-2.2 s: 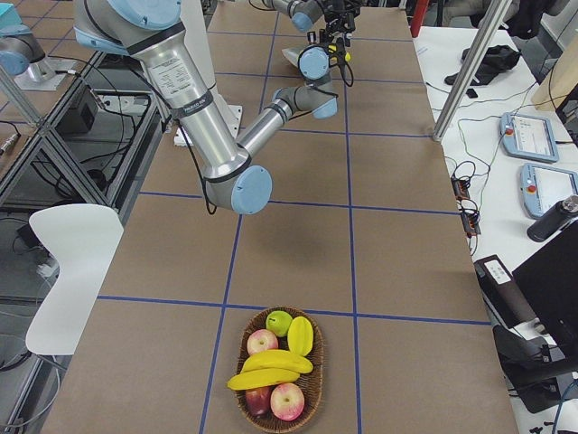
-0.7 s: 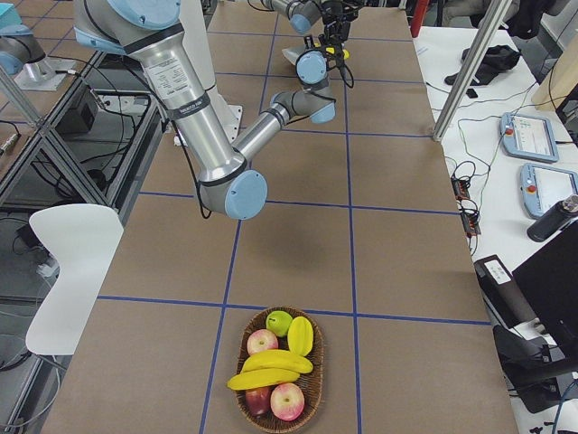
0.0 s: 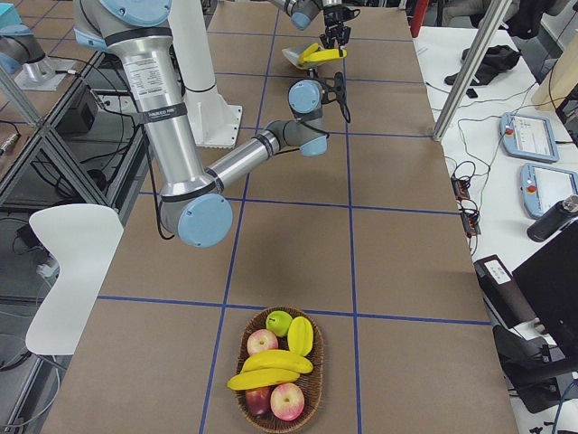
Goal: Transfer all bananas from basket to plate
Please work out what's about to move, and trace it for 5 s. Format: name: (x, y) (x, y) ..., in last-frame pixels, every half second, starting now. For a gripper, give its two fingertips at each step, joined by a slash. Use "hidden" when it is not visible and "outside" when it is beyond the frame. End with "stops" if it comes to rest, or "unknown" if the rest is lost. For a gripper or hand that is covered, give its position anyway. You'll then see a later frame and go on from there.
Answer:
yellow banana: (324, 55) (319, 53) (314, 51) (309, 49) (305, 48) (300, 46) (300, 47) (302, 49) stops
robot's left gripper: (331, 60)/(338, 58) (323, 52)/(329, 52) (317, 51)/(323, 51) (311, 45)/(317, 46) (306, 42)/(312, 43) (302, 43)/(308, 44) (296, 46)/(302, 47) (291, 44)/(303, 47) (293, 45)/(309, 48) (309, 39)/(323, 41) (318, 29)/(326, 33)
robot's right gripper: (316, 77)/(320, 103) (326, 116)/(328, 142) (329, 130)/(330, 156) (330, 135)/(331, 160) (331, 136)/(331, 162) (331, 137)/(331, 163) (330, 139)/(330, 165) (329, 140)/(329, 166) (329, 144)/(329, 170) (339, 165)/(339, 192) (357, 204)/(360, 232)

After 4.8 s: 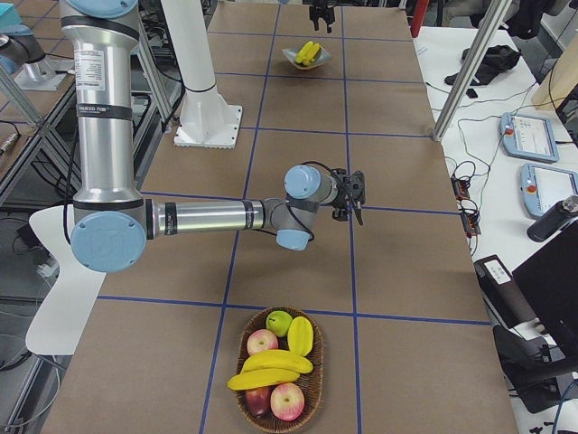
robot's left gripper: (315, 32)/(326, 34) (319, 27)/(324, 32) (318, 26)/(319, 32) (316, 21)/(315, 27) stops
robot's right gripper: (349, 186)/(351, 213) (360, 225)/(365, 254) (341, 277)/(349, 309) (315, 318)/(324, 350) (299, 329)/(306, 362) (291, 334)/(298, 365) (285, 342)/(291, 369) (281, 348)/(286, 373) (280, 349)/(285, 372) (282, 349)/(286, 368) (284, 348)/(288, 363)

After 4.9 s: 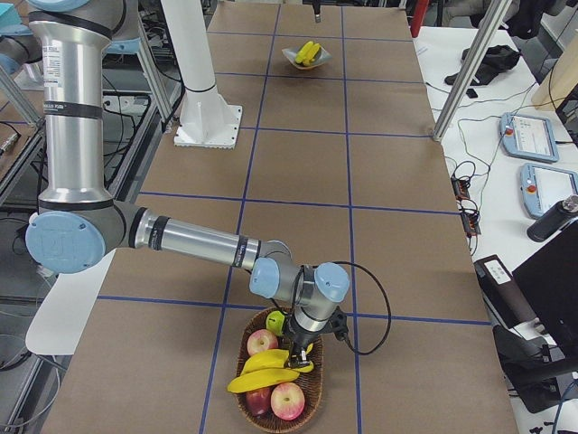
yellow banana: (276, 360) (284, 337) (296, 307) (315, 259) (326, 203) (330, 163) (328, 138) (327, 112) (326, 107) (320, 96) (312, 82)
robot's left gripper: (315, 19)/(315, 24) (315, 19)/(316, 24) (315, 20)/(316, 24) (317, 22)/(320, 26) (326, 26)/(331, 28) (333, 29)/(338, 30) (328, 44)/(331, 44) (317, 55)/(317, 53) (314, 57)/(314, 55) (312, 57)/(311, 54) (309, 57)/(309, 53)
robot's right gripper: (283, 350)/(287, 364) (291, 334)/(295, 348) (303, 297)/(307, 312) (331, 247)/(333, 261) (342, 191)/(341, 205) (334, 151)/(333, 163) (330, 119)/(330, 131) (329, 105)/(330, 117) (330, 101)/(330, 112) (325, 87)/(324, 98) (316, 75)/(315, 86)

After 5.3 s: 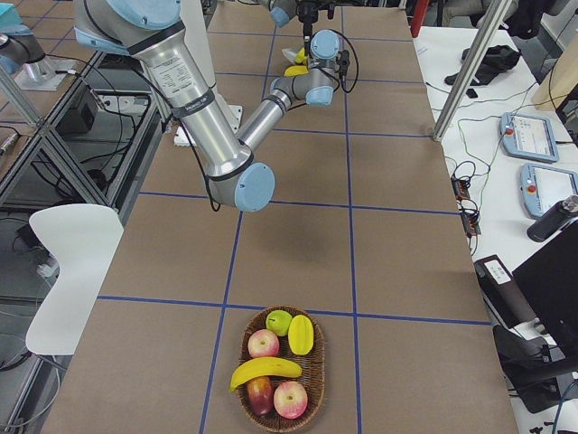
yellow banana: (306, 72) (304, 69) (301, 66) (299, 63) (298, 62) (297, 61) (297, 63) (300, 60) (306, 55) (312, 50) (313, 45)
robot's left gripper: (305, 58)/(305, 51) (298, 60)/(295, 52) (294, 65)/(290, 55) (289, 67)/(285, 56) (287, 67)/(283, 57) (286, 68)/(282, 59) (283, 69)/(281, 63) (282, 68)/(281, 64) (287, 66)/(285, 62) (303, 57)/(303, 55) (304, 50)/(307, 50)
robot's right gripper: (312, 68)/(311, 79) (307, 63)/(307, 75) (304, 60)/(304, 71) (304, 57)/(304, 68) (305, 55)/(304, 67) (304, 55)/(304, 66) (305, 54)/(305, 66) (306, 48)/(306, 73) (307, 55)/(307, 80) (316, 75)/(315, 101) (327, 97)/(325, 122)

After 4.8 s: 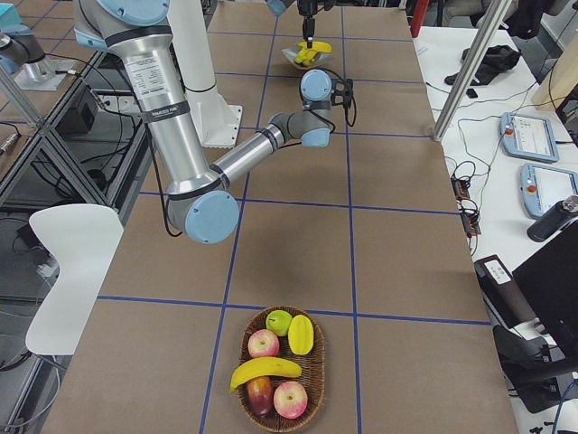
yellow banana: (315, 47) (310, 43) (305, 39) (303, 42) (301, 44) (299, 47) (297, 48) (294, 50) stops
robot's left gripper: (305, 52)/(307, 50) (301, 47)/(304, 49) (296, 43)/(298, 48) (293, 44)/(296, 50) (291, 47)/(294, 53) (290, 48)/(293, 54) (288, 49)/(291, 55) (285, 51)/(288, 57) (283, 52)/(285, 58) (282, 48)/(287, 61) (285, 49)/(290, 62)
robot's right gripper: (323, 86)/(321, 111) (331, 106)/(328, 131) (333, 115)/(330, 140) (333, 116)/(330, 141) stops

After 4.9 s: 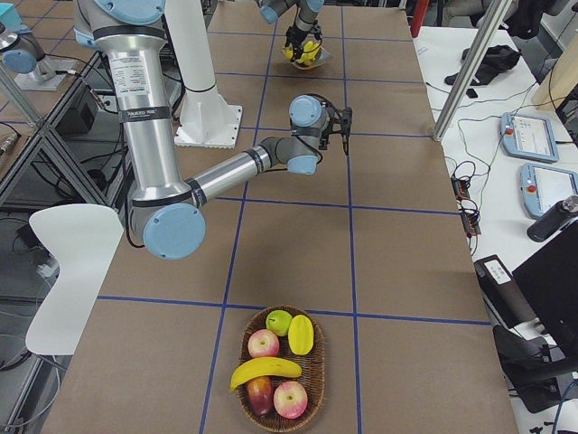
robot's left gripper: (284, 49)/(289, 62) (292, 43)/(298, 55) (302, 41)/(307, 52) (303, 38)/(308, 47) (315, 34)/(316, 43) (323, 26)/(323, 36) stops
robot's right gripper: (329, 116)/(327, 141) (327, 123)/(324, 148) (328, 146)/(323, 172) (321, 208)/(318, 236) (312, 262)/(311, 293) (292, 303)/(294, 336) (269, 326)/(277, 358) (258, 335)/(272, 364) (248, 351)/(263, 379) (241, 361)/(253, 390) (242, 359)/(252, 389)

